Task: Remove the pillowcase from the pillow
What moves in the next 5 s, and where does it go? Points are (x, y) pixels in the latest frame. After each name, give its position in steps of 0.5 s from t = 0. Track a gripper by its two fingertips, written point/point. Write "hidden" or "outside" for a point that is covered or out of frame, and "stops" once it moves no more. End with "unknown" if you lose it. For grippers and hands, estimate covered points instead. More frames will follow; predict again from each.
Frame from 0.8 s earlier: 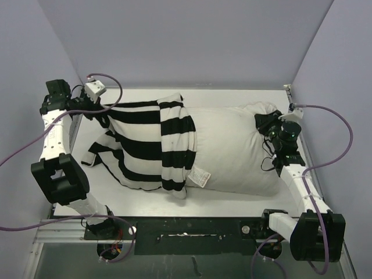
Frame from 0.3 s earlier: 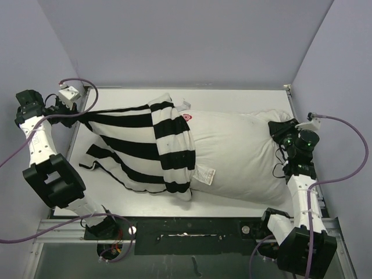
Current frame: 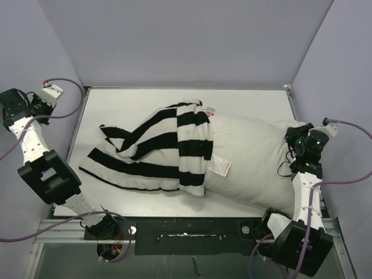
white pillow: (225, 157) (226, 153) (227, 149) (220, 136) (206, 121) (200, 120) (202, 121) (200, 120) (195, 118) (199, 118) (207, 119)
black and white striped pillowcase: (158, 152) (159, 146) (160, 139) (154, 131) (144, 120) (139, 117) (140, 118) (138, 117) (133, 116) (137, 117) (143, 119)
robot's left gripper: (53, 110)/(54, 111) (112, 115)/(120, 132) (144, 146)/(145, 164) (145, 155)/(147, 162) (120, 133)/(121, 134) (117, 135)/(117, 135) (117, 136)/(118, 136) (116, 136)/(117, 136) (115, 135)/(116, 135) (111, 132)/(111, 132) (100, 133)/(100, 133)
robot's right gripper: (289, 129)/(290, 130) (286, 126)/(287, 127) (284, 125)/(285, 126) (281, 123)/(283, 124) (241, 89)/(259, 93) (256, 128)/(272, 139) (235, 146)/(253, 153) (243, 156)/(262, 164) (220, 156)/(232, 161) (235, 146)/(236, 146) (263, 145)/(264, 146)

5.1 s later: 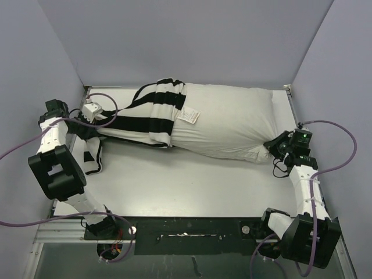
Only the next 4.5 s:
white pillow: (209, 119) (218, 128) (227, 135) (226, 135) (225, 133) (218, 130) (212, 128) (206, 127) (201, 125) (195, 121)
black and white striped pillowcase: (142, 119) (122, 125) (104, 129) (114, 118) (131, 138) (129, 138) (127, 138) (124, 139) (119, 137) (114, 133)
robot's left gripper: (97, 133)/(98, 134) (75, 132)/(76, 133) (61, 109)/(61, 109) (98, 73)/(99, 74) (111, 109)/(127, 116) (109, 119)/(125, 121) (116, 134)/(131, 136) (101, 127)/(118, 128) (119, 148)/(136, 151) (116, 141)/(135, 143)
robot's right gripper: (266, 145)/(267, 146) (281, 146)/(282, 147) (297, 150)/(298, 151) (294, 154)/(295, 155) (288, 141)/(299, 159) (280, 137)/(296, 151) (267, 134)/(286, 142) (265, 135)/(284, 142) (248, 136)/(269, 137) (251, 131)/(271, 133)

